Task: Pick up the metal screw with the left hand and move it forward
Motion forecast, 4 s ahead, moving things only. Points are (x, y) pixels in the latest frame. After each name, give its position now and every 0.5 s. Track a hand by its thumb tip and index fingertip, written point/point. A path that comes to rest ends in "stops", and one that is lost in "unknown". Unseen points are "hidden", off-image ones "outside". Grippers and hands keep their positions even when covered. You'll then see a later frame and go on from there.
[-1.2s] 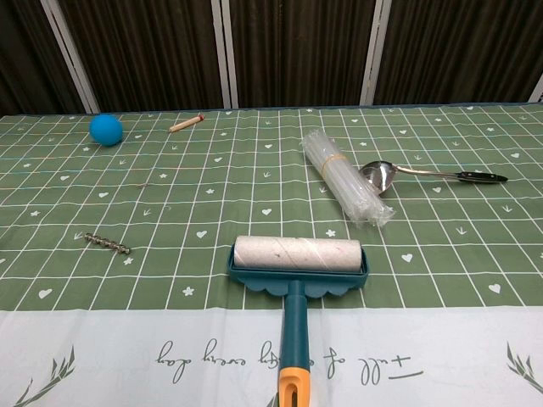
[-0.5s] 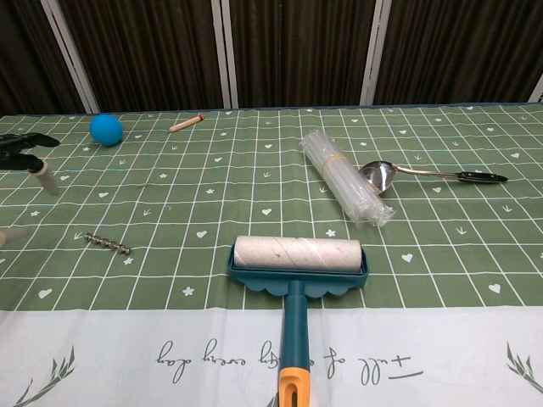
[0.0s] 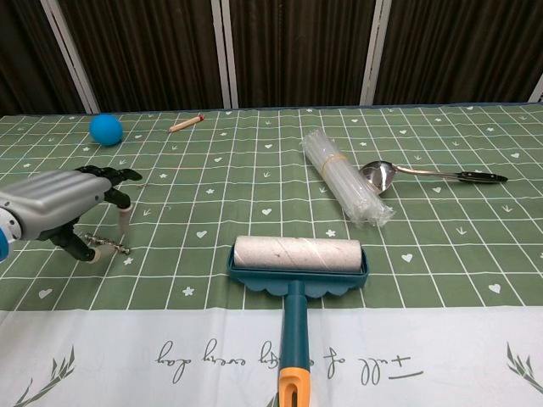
metal screw: (108, 243) (108, 243) (108, 243) (109, 245) (123, 208) (127, 162) (129, 150) (134, 153) (136, 157)
left robot hand: (114, 248)/(123, 232) (125, 254)/(130, 244) (126, 253)/(129, 247) (128, 253)/(130, 248) (140, 209)/(140, 204) (135, 146)/(134, 140) (135, 128)/(133, 124) (140, 133)/(138, 130) (143, 138)/(141, 134)

